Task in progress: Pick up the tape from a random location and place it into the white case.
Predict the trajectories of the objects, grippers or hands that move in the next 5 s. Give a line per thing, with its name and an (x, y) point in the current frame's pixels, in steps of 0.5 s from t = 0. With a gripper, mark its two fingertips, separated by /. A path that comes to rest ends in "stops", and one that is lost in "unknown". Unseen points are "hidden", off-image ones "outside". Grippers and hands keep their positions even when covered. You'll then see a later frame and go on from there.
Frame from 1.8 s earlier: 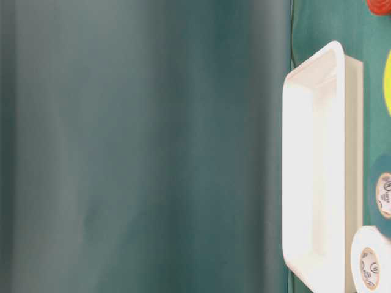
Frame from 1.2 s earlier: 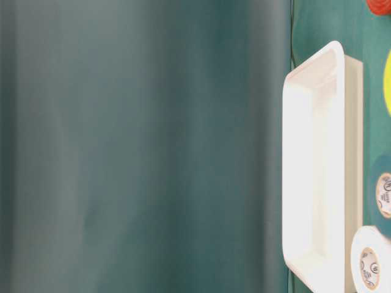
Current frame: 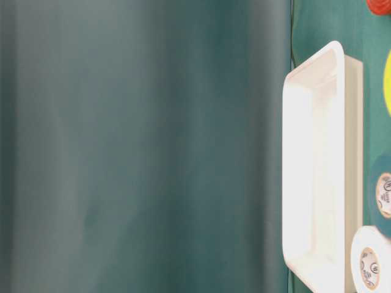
black robot gripper: outside outside (102, 288)/(95, 289) (109, 249)/(102, 249) (126, 242)/(119, 240) (156, 257)/(153, 249) (176, 268)/(177, 257) (182, 271)/(182, 258) (216, 272)/(210, 258) (284, 271)/(267, 258) (336, 273)/(312, 261)

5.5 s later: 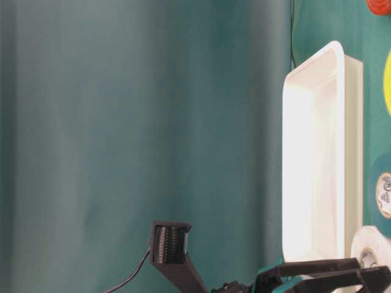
white tape roll: (374, 267) (374, 267) (375, 268) (375, 271) (376, 273) (363, 271) (315, 267) (243, 263) (161, 266) (134, 265) (131, 265)
black robot gripper: (390, 276)/(359, 264) (390, 275)/(368, 261) (390, 276)/(374, 261) (390, 279)/(375, 266) (390, 282)/(376, 271) (383, 280)/(356, 270) (334, 277)/(303, 267) (253, 274)/(230, 267) (165, 279)/(143, 271) (137, 281)/(116, 271) (134, 281)/(113, 271)

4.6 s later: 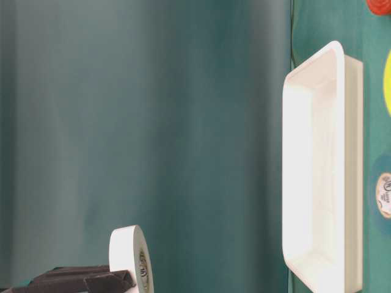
white tape roll: (131, 265) (131, 265) (136, 261) (139, 261) (140, 262) (145, 252) (143, 196) (142, 176) (159, 177) (234, 181) (289, 180)
black robot gripper: (134, 281)/(113, 271) (134, 281)/(113, 271) (139, 267)/(122, 263) (142, 261)/(128, 259) (144, 260)/(131, 258) (148, 247)/(137, 247) (147, 189)/(137, 188) (147, 168)/(139, 167) (165, 169)/(157, 168) (243, 172)/(233, 172) (302, 171)/(291, 169)

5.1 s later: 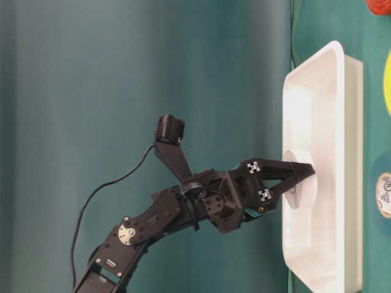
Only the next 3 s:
white tape roll: (300, 179) (307, 187) (325, 186) stops
black robot gripper: (315, 170)/(304, 168) (322, 179)/(312, 177) (327, 178)/(313, 173) (302, 181)/(291, 177) (271, 183)/(263, 179) (232, 184)/(226, 179) (193, 184)/(188, 179)

